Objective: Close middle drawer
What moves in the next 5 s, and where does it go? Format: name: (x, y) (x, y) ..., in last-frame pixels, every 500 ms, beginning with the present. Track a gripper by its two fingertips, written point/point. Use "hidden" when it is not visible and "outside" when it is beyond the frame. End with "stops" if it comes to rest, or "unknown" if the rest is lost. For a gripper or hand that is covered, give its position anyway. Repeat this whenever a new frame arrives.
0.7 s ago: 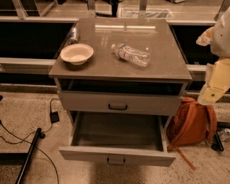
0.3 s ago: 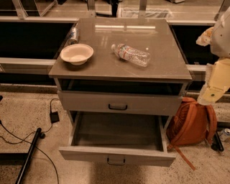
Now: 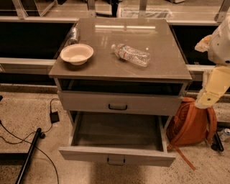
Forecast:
robot gripper: (195, 49)/(198, 106) (186, 81)/(189, 136) (176, 99)/(181, 152) (166, 109)/(172, 161) (156, 120)/(163, 169) (151, 126)/(158, 174) (147, 133)/(154, 175) (141, 142)/(147, 175) (137, 148)/(140, 174) (135, 156)/(136, 167) (135, 158)/(135, 164)

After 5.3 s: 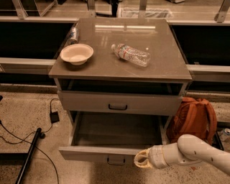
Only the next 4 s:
grey drawer with black handle: (118, 139) (118, 139) (118, 137) (118, 135) (118, 130) (119, 125) (119, 121) (119, 120) (119, 119)
robot gripper: (134, 160)/(134, 162) (133, 161)/(133, 163) (130, 160)/(130, 162) (129, 157)/(129, 159) (128, 150)/(128, 152) (126, 144)/(126, 147) (126, 139)/(126, 141) (125, 135)/(125, 137) (125, 133)/(125, 135)

